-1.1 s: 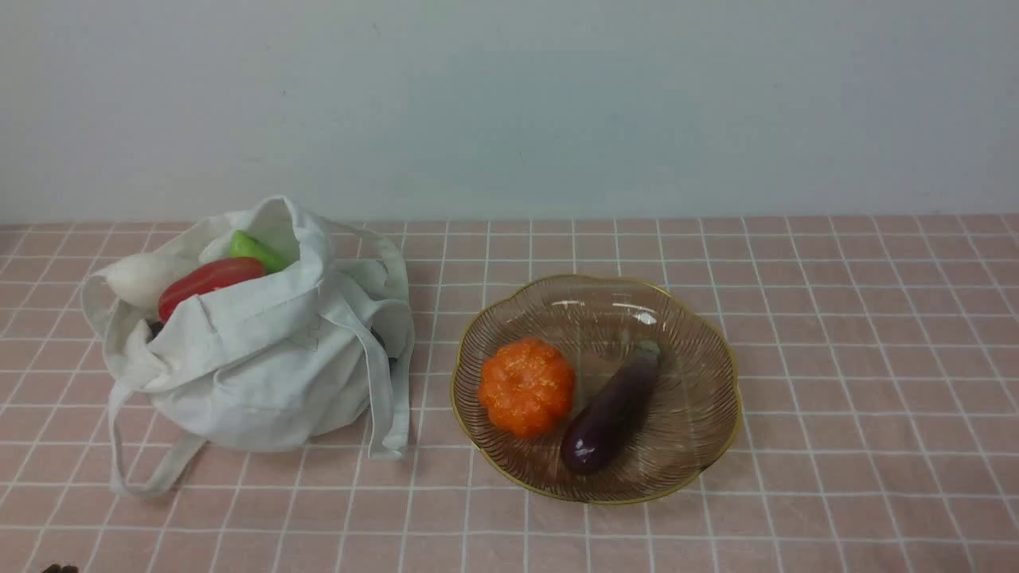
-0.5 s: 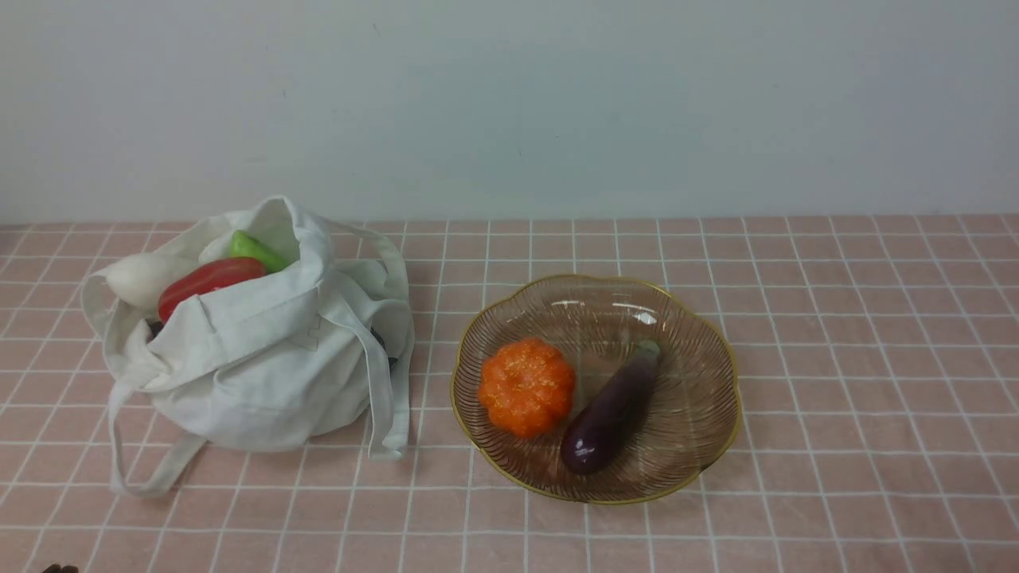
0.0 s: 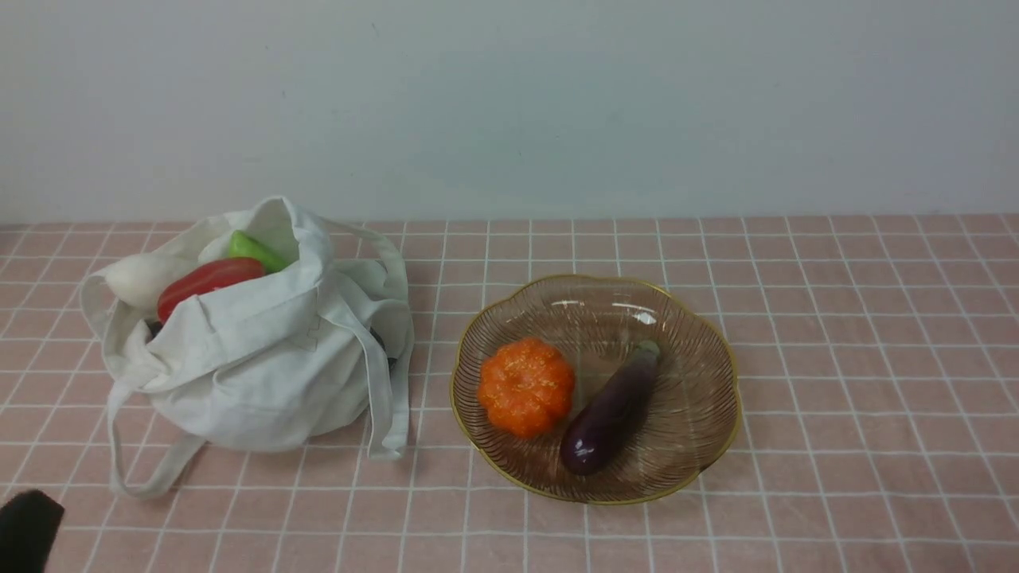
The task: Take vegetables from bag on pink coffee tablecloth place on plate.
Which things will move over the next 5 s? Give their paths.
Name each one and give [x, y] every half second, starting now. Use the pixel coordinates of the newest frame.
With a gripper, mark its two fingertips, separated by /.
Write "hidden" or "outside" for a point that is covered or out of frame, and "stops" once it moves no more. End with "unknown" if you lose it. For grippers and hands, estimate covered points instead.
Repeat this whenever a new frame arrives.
green cucumber: [267, 264] [267, 264] [267, 264] [267, 264] [268, 265] [268, 270] [255, 280] [276, 219] [297, 158] [414, 208] [563, 339]
red bell pepper: [212, 291] [212, 291] [212, 291] [211, 292] [208, 295] [195, 302] [185, 322] [202, 305] [219, 288] hidden hidden
robot's left gripper: [44, 511]/[44, 511] outside [155, 255]/[155, 255] [202, 220]/[211, 221] [215, 245]/[266, 251] [233, 251]/[259, 253] [218, 245]/[246, 248] [194, 212]/[224, 215] [130, 120]/[168, 123] [491, 210]/[524, 223] [645, 336]/[673, 352]

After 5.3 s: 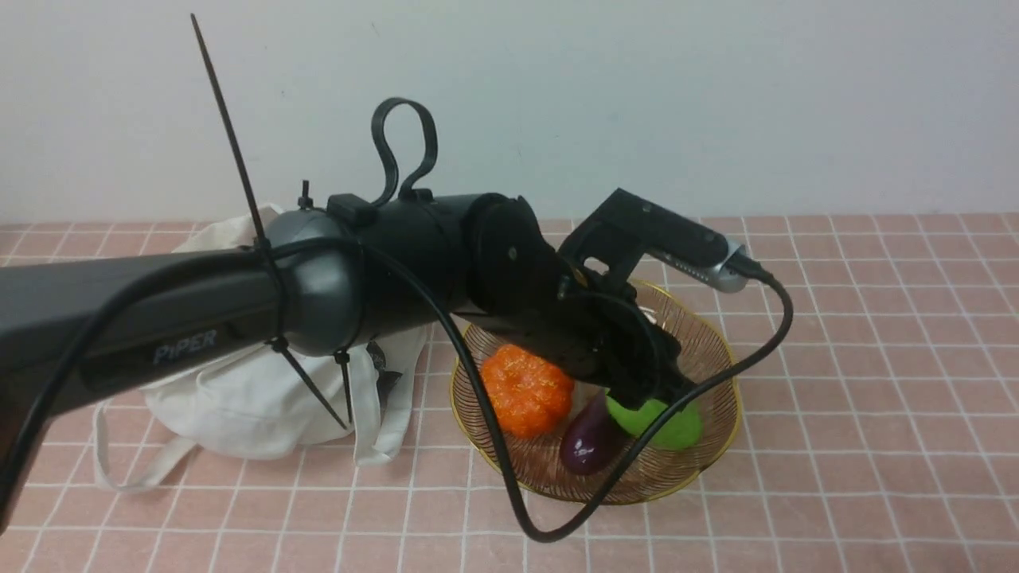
green cucumber: [653, 417] [650, 433] [648, 442] stops
robot's left gripper: [636, 360]/[674, 383] [586, 257]/[629, 288] [251, 45]/[251, 45] [127, 318]/[127, 318] [124, 359]/[124, 359] [146, 409]/[146, 409] [49, 517]/[49, 517] outside stops

